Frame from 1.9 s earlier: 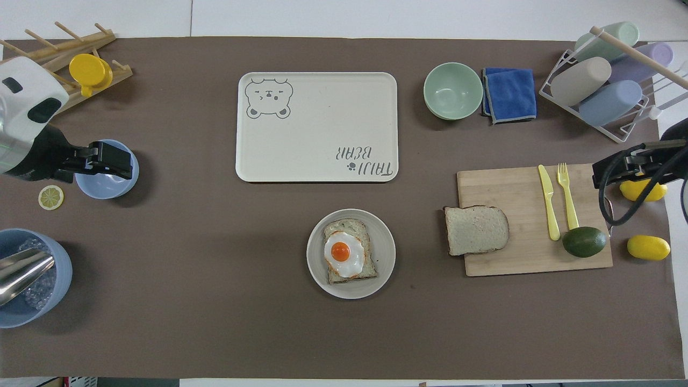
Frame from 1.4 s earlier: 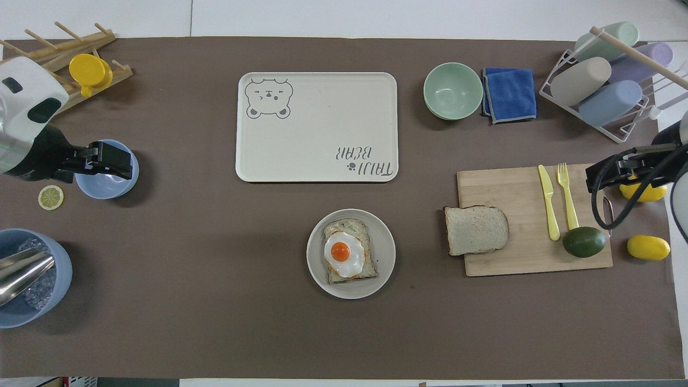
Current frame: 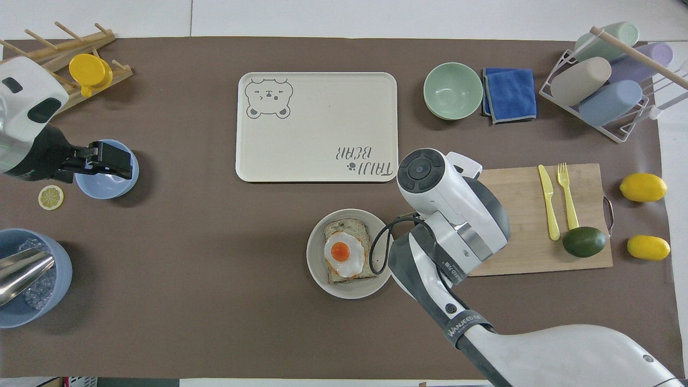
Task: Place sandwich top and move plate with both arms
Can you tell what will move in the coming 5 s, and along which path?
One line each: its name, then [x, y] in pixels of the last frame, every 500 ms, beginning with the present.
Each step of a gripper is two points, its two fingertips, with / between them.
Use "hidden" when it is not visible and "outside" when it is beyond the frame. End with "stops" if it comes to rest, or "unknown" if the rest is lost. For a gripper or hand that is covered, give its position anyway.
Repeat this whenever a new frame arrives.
plain bread slice: hidden [476, 230] [477, 230] [479, 229] [453, 222] [395, 230] [357, 251] [353, 257] stops
robot's right gripper: [476, 216]/[437, 226] [475, 224]/[439, 235] [476, 226]/[443, 237] [470, 230]/[452, 235] [450, 226]/[446, 228] [387, 226]/[383, 228] [350, 254]/[347, 255] [342, 261]/[339, 262] [345, 259]/[326, 265] [386, 211]/[341, 217] [537, 172]/[480, 174]

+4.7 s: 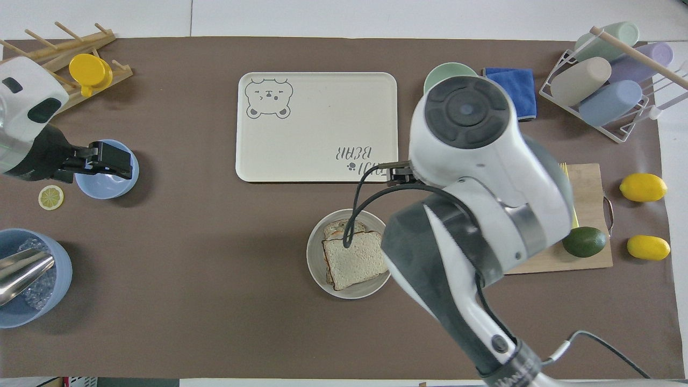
robot's left gripper: [125, 171]/[69, 175] [126, 172]/[70, 176] [124, 172]/[67, 176] [144, 187]/[90, 191] [215, 214]/[167, 215] [270, 239]/[227, 243] [300, 242]/[261, 253] [303, 239]/[273, 250] [313, 242]/[285, 252] [315, 246]/[294, 254] [315, 249]/[301, 254]
robot's right gripper: [455, 179]/[404, 182] [606, 173]/[544, 173] [624, 186]/[562, 185] [635, 187]/[573, 186] [646, 188]/[583, 187] stops

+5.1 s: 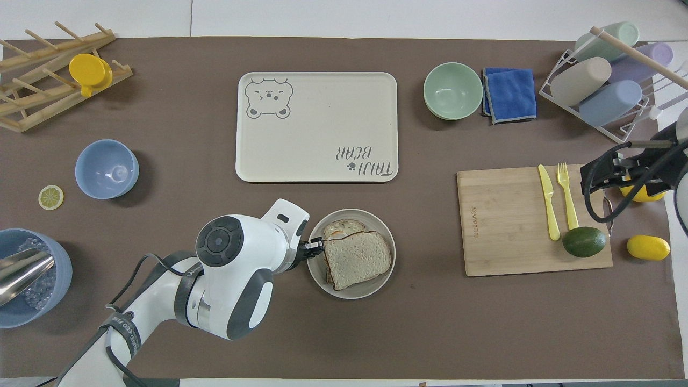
plain bread slice: [357, 259] [358, 246] [351, 239] [330, 190] [316, 145] [312, 123] stops
round white plate: [350, 254] [349, 242] [342, 235] [321, 188] [309, 144] [304, 121] stops
bread slice with fried egg: [349, 252] [348, 240] [341, 232] [319, 186] [307, 142] [303, 120] stops
robot's left gripper: [314, 250]/[303, 253] [311, 252]/[310, 253] [303, 241]/[301, 242] [274, 196]/[272, 196] [261, 144]/[259, 145] [261, 125]/[259, 126] [263, 124]/[261, 124] [269, 120]/[251, 125] [210, 98]/[171, 109] [135, 124]/[82, 133] [117, 175]/[62, 184]

